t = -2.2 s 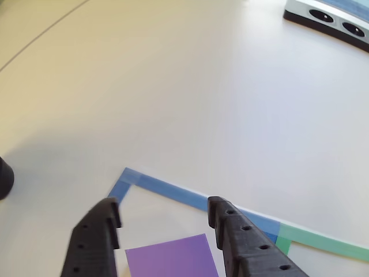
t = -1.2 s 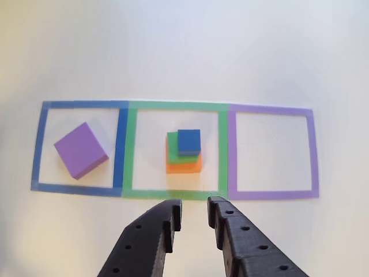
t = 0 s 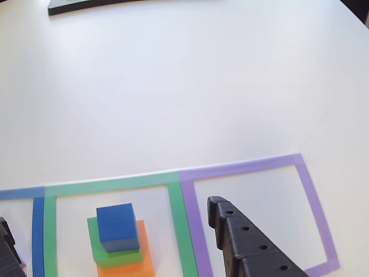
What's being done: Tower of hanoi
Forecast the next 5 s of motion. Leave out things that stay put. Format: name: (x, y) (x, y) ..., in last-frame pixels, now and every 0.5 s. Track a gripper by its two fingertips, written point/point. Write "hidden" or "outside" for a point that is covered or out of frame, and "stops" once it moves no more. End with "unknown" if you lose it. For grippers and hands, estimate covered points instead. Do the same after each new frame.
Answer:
small blue cube: (118, 227) (126, 239) (133, 250) (129, 237) (143, 240) (158, 232) (170, 222) (173, 213) (180, 213) (191, 255) (171, 244)
green cube: (115, 240) (120, 255) (125, 269) (121, 261) (133, 264) (146, 255) (156, 244) (160, 238) (175, 239) (190, 268) (175, 260)
black robot gripper: (2, 218)/(213, 199) (1, 222)/(213, 199) (0, 225)/(213, 199) (0, 225)/(213, 199) (0, 225)/(213, 199) (29, 215)/(213, 199) (65, 204)/(213, 199) (100, 200)/(213, 199) (137, 199)/(214, 199) (145, 199)/(213, 199) (71, 204)/(213, 199)

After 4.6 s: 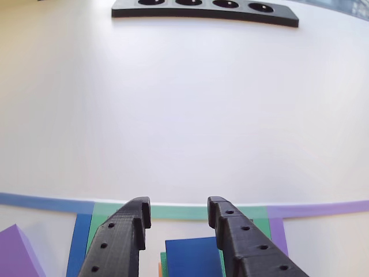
small blue cube: (194, 266) (165, 238) (160, 209) (158, 203) (161, 208) (180, 203) stops
green cube: (193, 275) (171, 256) (166, 231) (164, 226) (168, 230) (178, 230) (181, 210) (184, 190) (187, 162) (209, 133) (291, 183)
black robot gripper: (145, 199)/(213, 199) (52, 205)/(213, 199) (81, 201)/(213, 199) (110, 199)/(213, 199) (126, 199)/(213, 199) (145, 199)/(214, 199) stops

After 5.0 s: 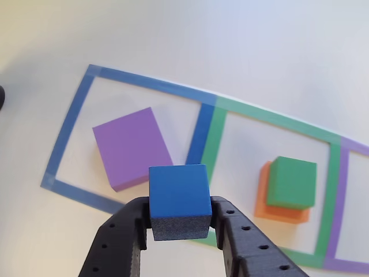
small blue cube: (180, 203) (180, 203) (180, 203) (180, 203) (180, 203) (180, 204) (178, 209) hidden (112, 207) (52, 129) (16, 168)
green cube: (291, 183) (355, 274) (361, 268) (367, 262) (366, 255) hidden hidden hidden (248, 225) (155, 112) (118, 140)
black robot gripper: (145, 199)/(214, 199) (145, 199)/(214, 199) (145, 199)/(214, 199) (145, 199)/(214, 199) (145, 199)/(214, 199) (138, 199)/(214, 199) (104, 199)/(213, 199) (138, 199)/(213, 199) (178, 201)/(213, 199) (174, 201)/(213, 199) (83, 203)/(213, 199)

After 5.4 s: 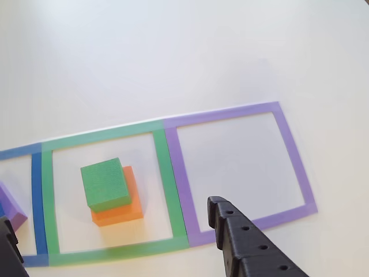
small blue cube: (1, 210) hidden hidden hidden hidden hidden hidden hidden hidden hidden (1, 265)
green cube: (106, 185) (99, 211) (107, 209) (132, 211) (161, 215) (159, 213) (160, 213) (161, 214) (164, 215) (168, 214) (170, 214)
black robot gripper: (5, 218)/(213, 199) (0, 223)/(213, 199) (0, 223)/(213, 199) (0, 222)/(213, 199) (3, 219)/(213, 199) (9, 216)/(213, 199) (42, 210)/(213, 199) (93, 202)/(213, 199) (115, 199)/(213, 199) (119, 199)/(214, 199) (121, 199)/(214, 199)

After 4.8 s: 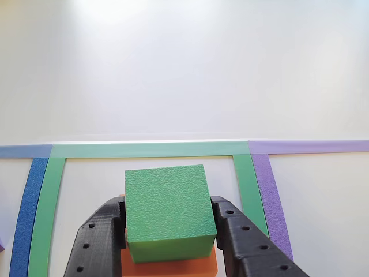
small blue cube: hidden (6, 262) (28, 234) (12, 216) hidden hidden hidden hidden hidden hidden hidden
green cube: (170, 214) (170, 214) (170, 214) (170, 214) (170, 214) (170, 214) (170, 214) (170, 214) (170, 214) (168, 222) (167, 222)
black robot gripper: (121, 199)/(214, 199) (121, 199)/(214, 199) (121, 199)/(214, 199) (121, 199)/(214, 199) (121, 199)/(214, 199) (121, 199)/(214, 199) (121, 199)/(214, 199) (121, 199)/(214, 199) (121, 199)/(214, 199) (119, 199)/(213, 199) (98, 200)/(213, 199)

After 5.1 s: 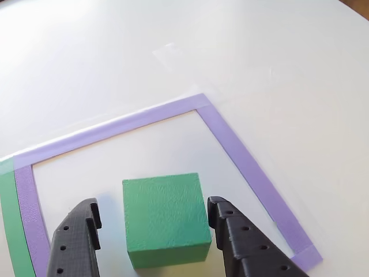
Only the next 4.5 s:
small blue cube: hidden hidden hidden hidden (125, 90) (116, 138) (107, 202) (117, 201) (135, 214) (152, 215)
green cube: (167, 221) (197, 215) (239, 202) (288, 185) (338, 167) hidden hidden hidden hidden hidden
black robot gripper: (92, 200)/(213, 199) (150, 201)/(213, 199) (145, 203)/(213, 199) (97, 206)/(213, 199) (50, 209)/(213, 199) (30, 210)/(213, 199) stops

